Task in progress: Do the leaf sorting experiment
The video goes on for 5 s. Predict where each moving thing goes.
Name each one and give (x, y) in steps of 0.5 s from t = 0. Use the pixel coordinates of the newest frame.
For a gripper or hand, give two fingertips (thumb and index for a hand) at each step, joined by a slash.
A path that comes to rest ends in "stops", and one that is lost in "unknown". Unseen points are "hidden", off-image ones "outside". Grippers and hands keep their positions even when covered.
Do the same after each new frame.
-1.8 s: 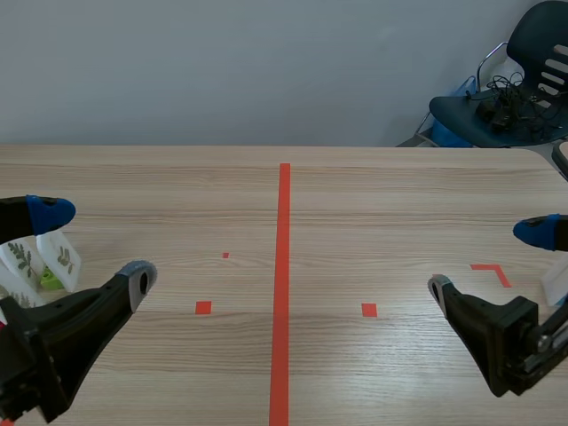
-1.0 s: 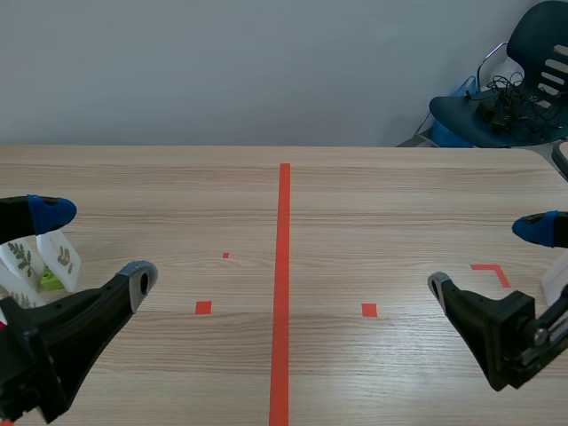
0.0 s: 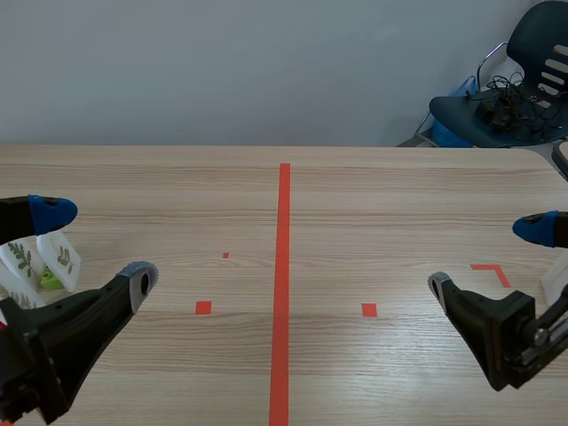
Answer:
white card with ginkgo leaf: hidden (259, 258) (276, 253) (287, 250) stops
human hand: outside (219, 264)/(311, 240) (221, 300)/(300, 278) outside outside outside outside outside outside outside outside
robot's right gripper: (437, 281)/(512, 231) (437, 281)/(512, 231) (437, 281)/(512, 231) (437, 281)/(512, 231) (442, 234)/(519, 188) (389, 247)/(450, 219) (307, 260)/(363, 236) (266, 250)/(322, 221) (270, 246)/(306, 227) (281, 250)/(294, 242) (284, 250)/(288, 247)

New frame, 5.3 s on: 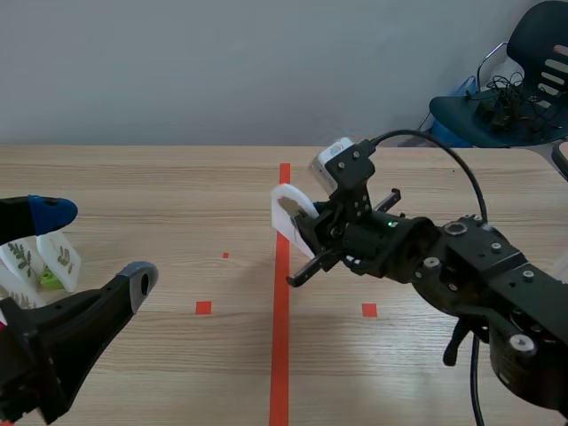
white card with ginkgo leaf: (296, 221) (371, 193) (527, 253) hidden hidden hidden hidden hidden hidden hidden hidden
robot's right gripper: (295, 215)/(299, 213) (373, 187)/(378, 185) (519, 244)/(525, 243) (563, 327)/outside outside outside outside outside (407, 232)/(471, 190) (405, 240)/(465, 192) (400, 269)/(460, 213)

